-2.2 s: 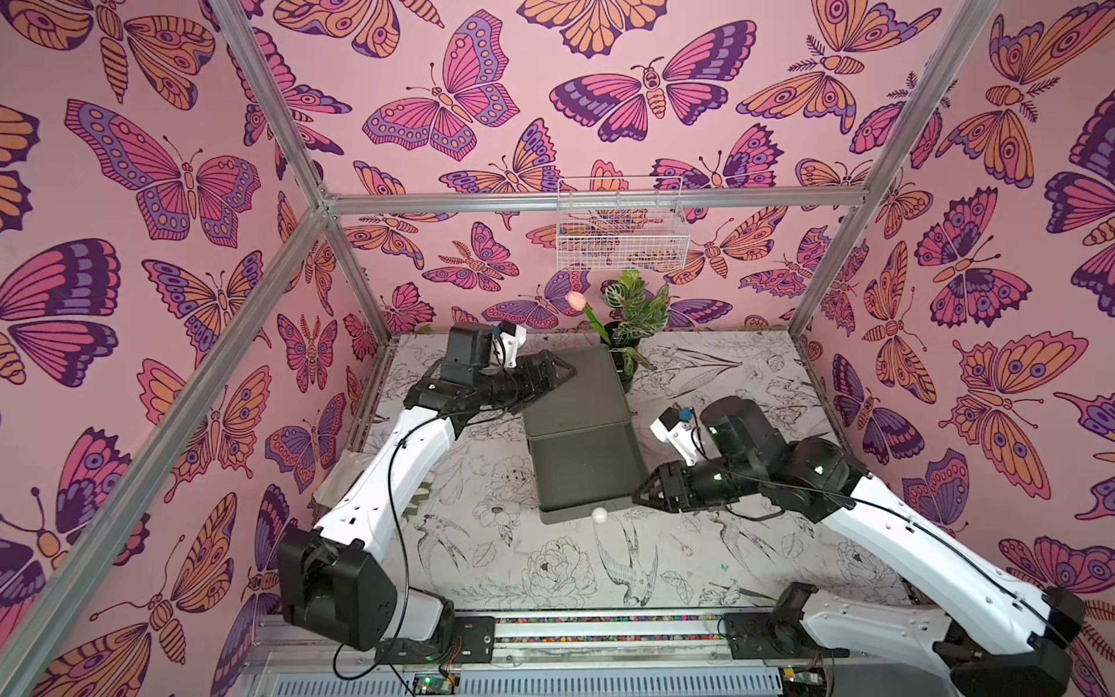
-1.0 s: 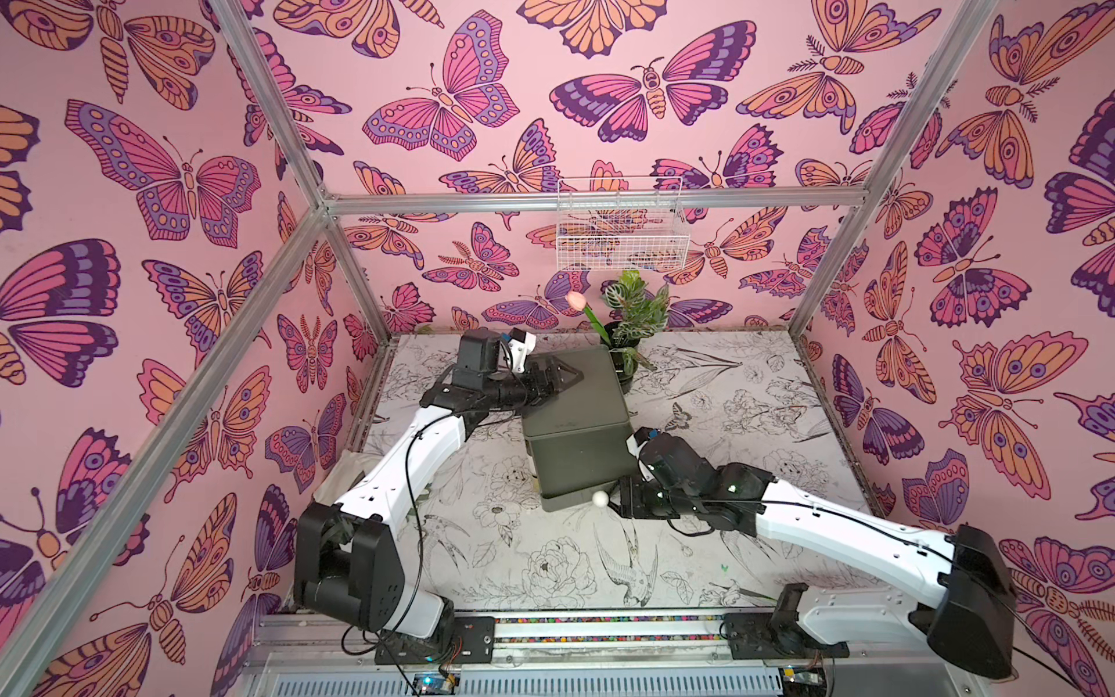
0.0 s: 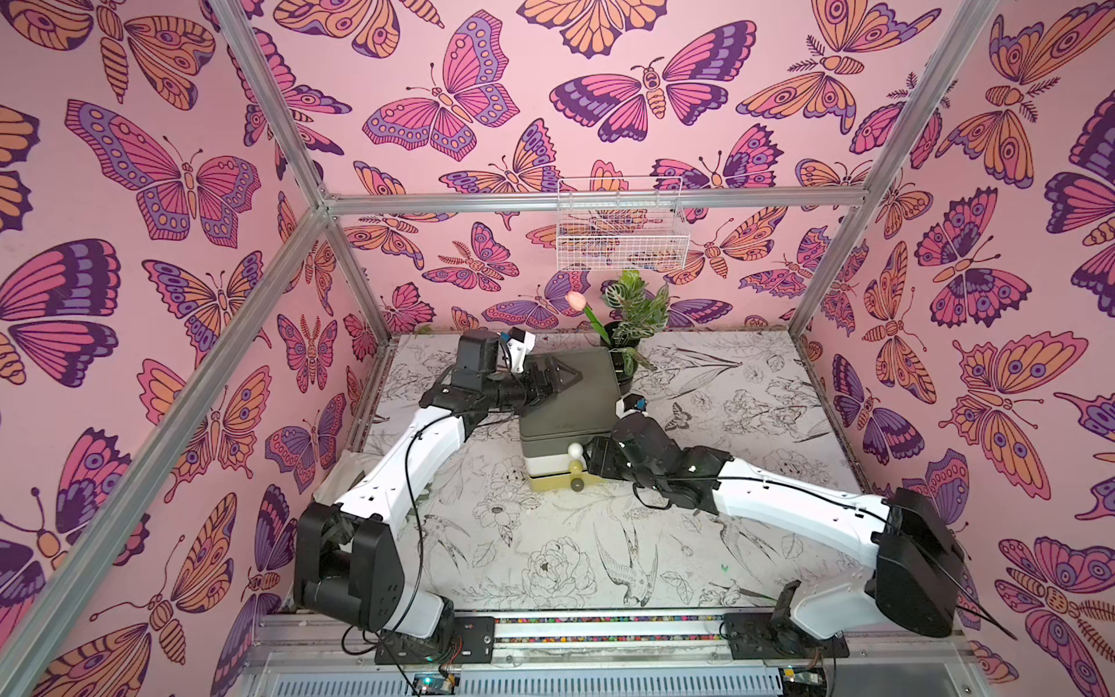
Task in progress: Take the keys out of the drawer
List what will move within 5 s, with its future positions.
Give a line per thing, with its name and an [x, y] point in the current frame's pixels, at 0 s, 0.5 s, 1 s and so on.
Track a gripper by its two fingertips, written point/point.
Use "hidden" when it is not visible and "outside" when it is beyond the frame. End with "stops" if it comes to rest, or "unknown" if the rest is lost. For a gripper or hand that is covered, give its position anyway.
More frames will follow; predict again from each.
white drawer with yellow knob: [573, 439] [573, 439] [573, 439] [573, 439] [573, 439] [572, 438] [570, 436] [570, 439] [573, 458] [576, 472] [579, 480]
key with green tag: hidden hidden hidden hidden hidden hidden hidden hidden [585, 476] [588, 489] [593, 500]
key with green tag: hidden hidden hidden hidden hidden hidden hidden hidden [603, 474] [607, 486] [612, 496]
robot's right gripper: [582, 450]/[612, 454] [583, 448]/[614, 453] [597, 462]/[621, 469] [575, 477]/[590, 492] [574, 468]/[584, 481] [574, 461]/[582, 473] [569, 457]/[574, 465] [569, 457]/[573, 465] [572, 486]/[577, 493] [580, 510]/[586, 516] [586, 522]/[593, 527]

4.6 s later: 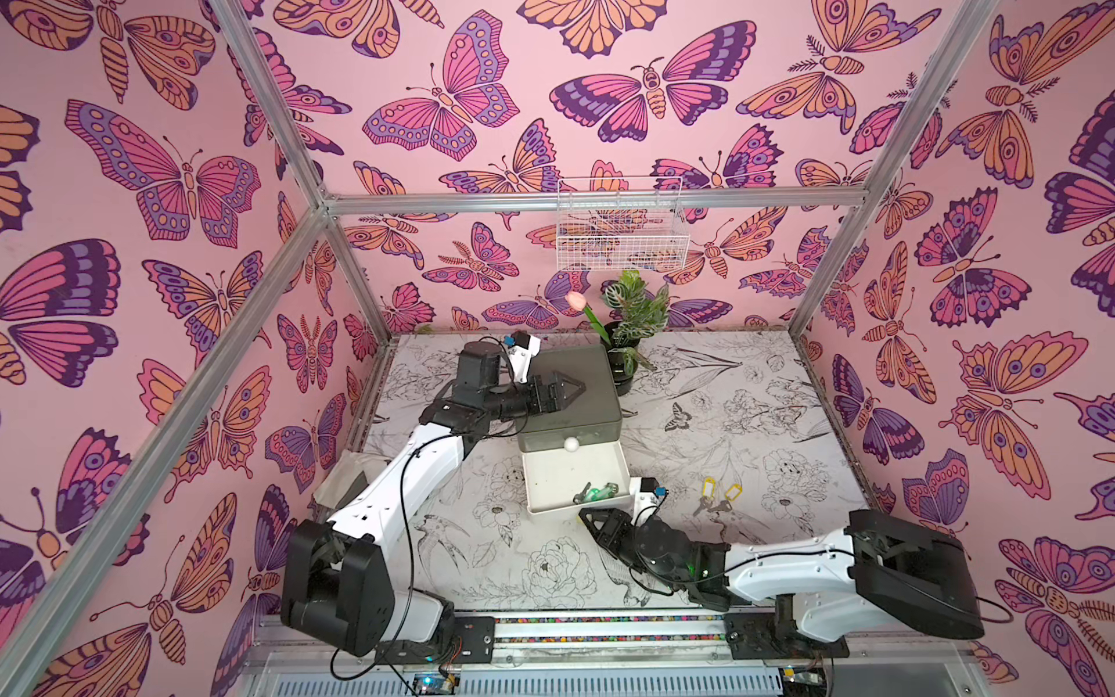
key with green tag: [589, 493] [594, 501] [591, 504] [588, 505] [586, 507] [584, 511] [584, 512] [584, 512] hidden hidden [585, 516]
key with green tag: [608, 490] [613, 498] [611, 500] [609, 502] [607, 503] [605, 508] [605, 509] hidden hidden hidden [606, 516]
robot's left gripper: [557, 396]/[585, 389] [555, 397]/[584, 389] [554, 398]/[583, 390] [554, 398]/[583, 390] [553, 399]/[582, 392] [508, 421]/[543, 413] [493, 447]/[530, 436] [489, 467]/[526, 455] [489, 470]/[526, 458] [500, 504]/[533, 488] [521, 523]/[549, 504]
robot's right gripper: [581, 513]/[587, 518] [586, 522]/[594, 526] [584, 525]/[592, 528] [572, 524]/[588, 530] [591, 512]/[612, 516] [582, 491]/[608, 490] [582, 507]/[607, 503] [575, 518]/[601, 510] [573, 526]/[598, 517] [575, 531]/[600, 521] [598, 512]/[624, 503]

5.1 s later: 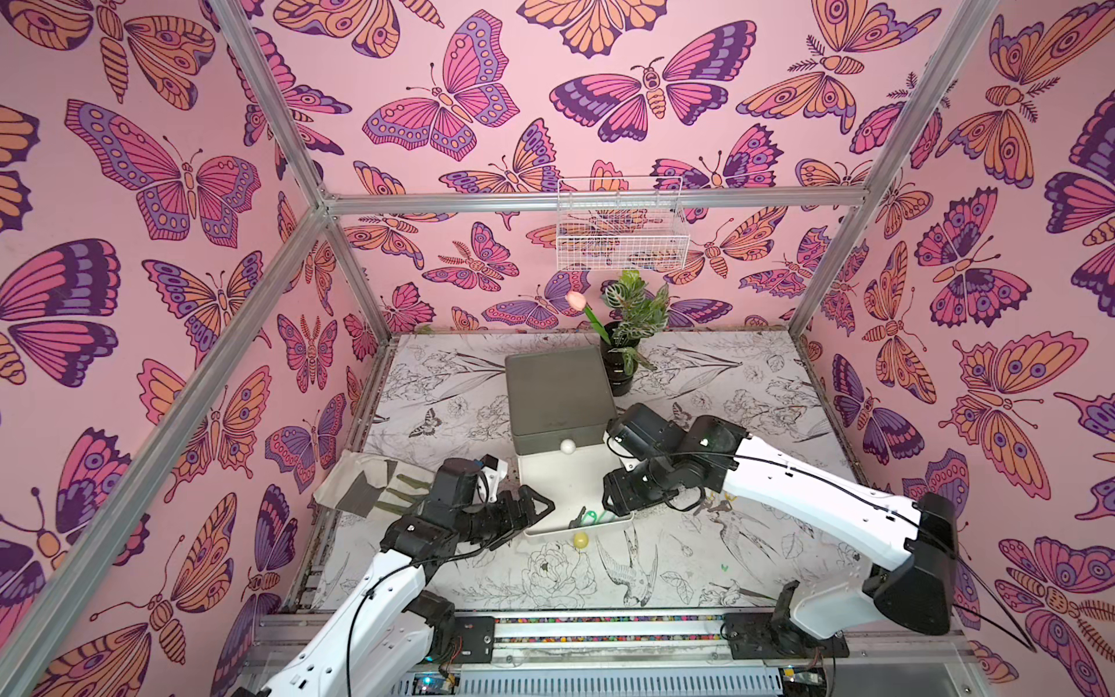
white drawer with yellow knob: [575, 490] [577, 491] [577, 491] [577, 491] [577, 491] [577, 491] [577, 491] [584, 487] [591, 485] [596, 484] [599, 483]
key with green tag: [585, 516] [591, 518] [589, 516] [589, 516] [589, 516] [589, 516] [589, 516] [595, 512] [602, 511] [610, 509] [615, 507]
key with green tag: [606, 516] [610, 516] [610, 512] [610, 512] [610, 512] [610, 512] [610, 512] [618, 506] [627, 503] [632, 500] [636, 497]
robot's left gripper: [525, 525]/[553, 506] [537, 530]/[569, 512] [525, 515]/[554, 497] [508, 520]/[538, 501] [504, 518]/[535, 498] [507, 520]/[535, 498] [508, 520]/[537, 499] [509, 519]/[537, 498] [512, 523]/[539, 502] [528, 534]/[552, 511] [534, 521]/[556, 503]
robot's right gripper: [604, 506]/[630, 498] [610, 507]/[636, 500] [589, 498]/[616, 491] [567, 510]/[593, 502] [552, 531]/[581, 517] [551, 531]/[585, 516] [564, 521]/[577, 515] [575, 507]/[578, 506] [584, 487]/[589, 485] [612, 480]/[638, 477] [620, 478]/[647, 477]

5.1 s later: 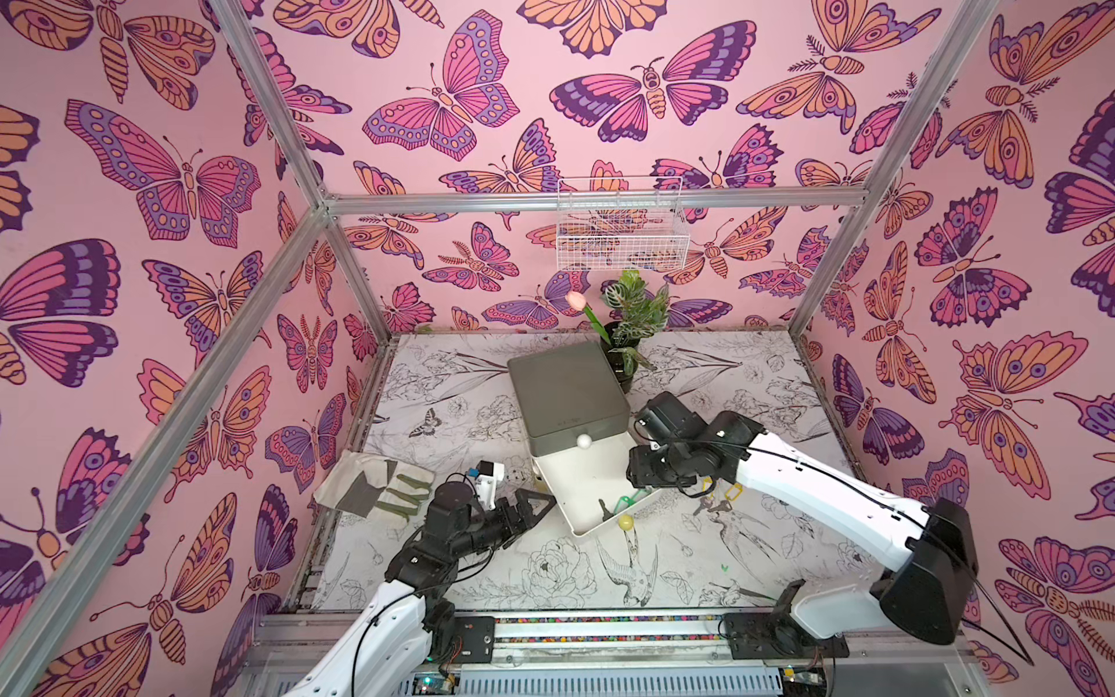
olive drawer with white knob: [571, 404] [573, 404] [573, 404] [572, 398] [573, 384] [577, 382] [575, 397] stops
white drawer with yellow knob: [599, 483] [600, 483] [600, 481] [596, 472] [597, 455] [601, 455] [598, 474] stops
key with green tag: [615, 507] [616, 507] [614, 505] [605, 494] [599, 470] [600, 455] [595, 451] [594, 452] [595, 454] [596, 456] hidden
key with green tag: [636, 497] [639, 493] [638, 493] [627, 487] [621, 466] [618, 449] [607, 441] [607, 443] [608, 447] [609, 450] hidden
robot's left gripper: [534, 517]/[554, 500] [545, 515]/[567, 495] [557, 497]/[575, 480] [563, 490]/[575, 469] [568, 476]/[575, 450] [574, 464]/[580, 438] [564, 494]/[577, 472] [556, 501]/[575, 482] stops
robot's right gripper: [627, 476]/[654, 476] [645, 461]/[673, 466] [632, 471]/[658, 476] [618, 453]/[644, 459] [615, 437]/[641, 443] [607, 439]/[632, 445] [611, 458]/[636, 463] [603, 476]/[627, 472] [607, 497]/[632, 491] [616, 506]/[641, 496] [600, 485]/[627, 474]

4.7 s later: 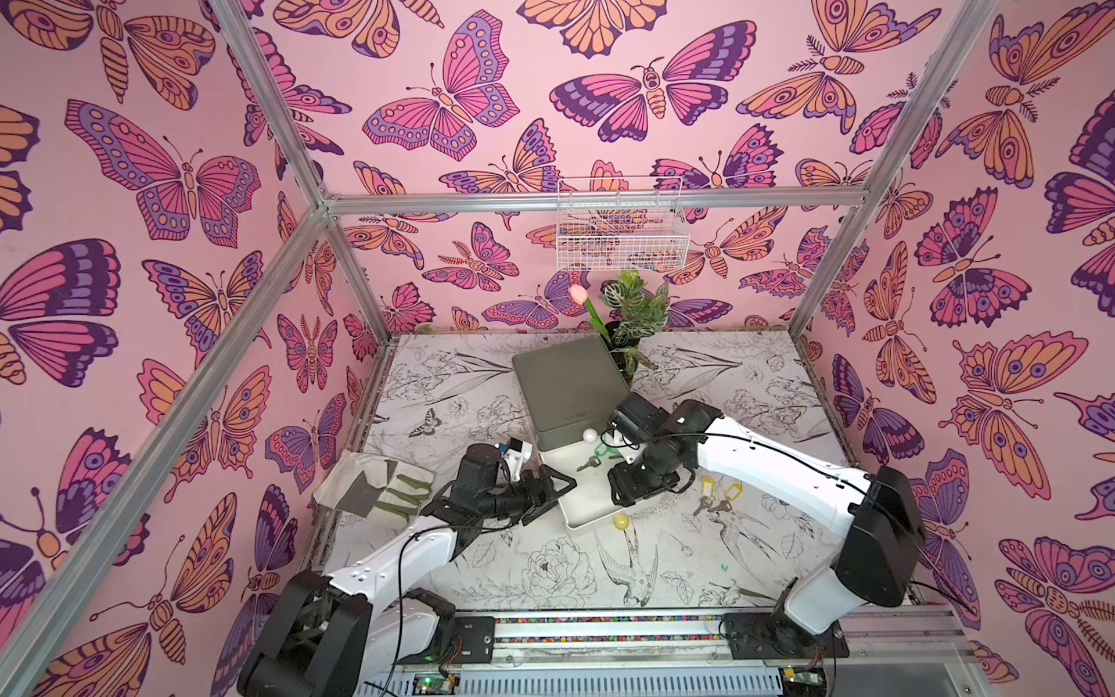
robot's left gripper: [556, 501]/[575, 484] [556, 507]/[573, 493] stops
robot's right gripper: [614, 502]/[640, 492] [597, 474]/[625, 465] [577, 459]/[606, 450] [580, 452]/[608, 446] [586, 454]/[614, 449] [588, 448]/[604, 447] [613, 456]/[616, 455] [611, 460]/[615, 461] [625, 483]/[629, 484] [619, 485]/[630, 486] [607, 474]/[625, 475]

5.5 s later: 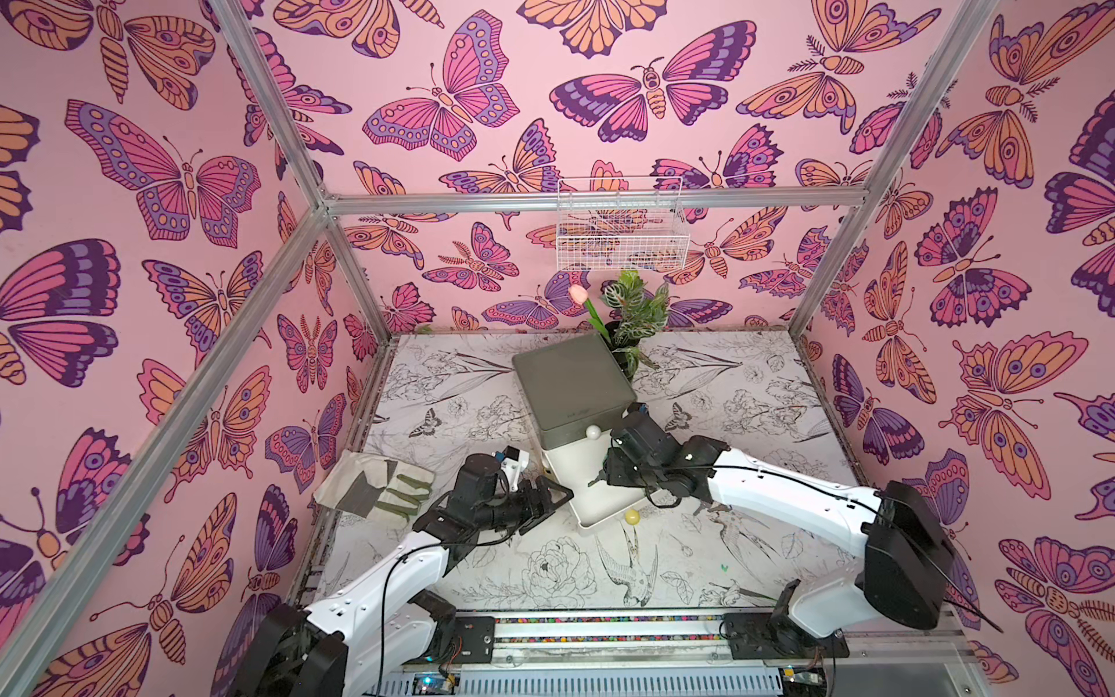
key with green tag: [603, 470] [603, 472] [603, 474] [602, 469] [601, 467] hidden hidden hidden hidden hidden [672, 542]
robot's left gripper: [553, 509]/[572, 494] [553, 511]/[571, 496] [551, 519]/[570, 503] [550, 523]/[569, 507] [549, 525]/[569, 509] [549, 526]/[568, 510] [536, 528]/[557, 512] [531, 529]/[554, 512] [531, 530]/[555, 513] [531, 529]/[555, 512] [532, 515]/[555, 500]
robot's right gripper: [604, 466]/[628, 468] [601, 471]/[623, 472] [602, 470]/[619, 470] [601, 462]/[613, 462] [605, 456]/[606, 456] [627, 438]/[628, 438] [720, 468]/[721, 469] [694, 527]/[695, 527] [677, 542]/[677, 542] [672, 539]/[685, 543] [672, 489]/[691, 492]

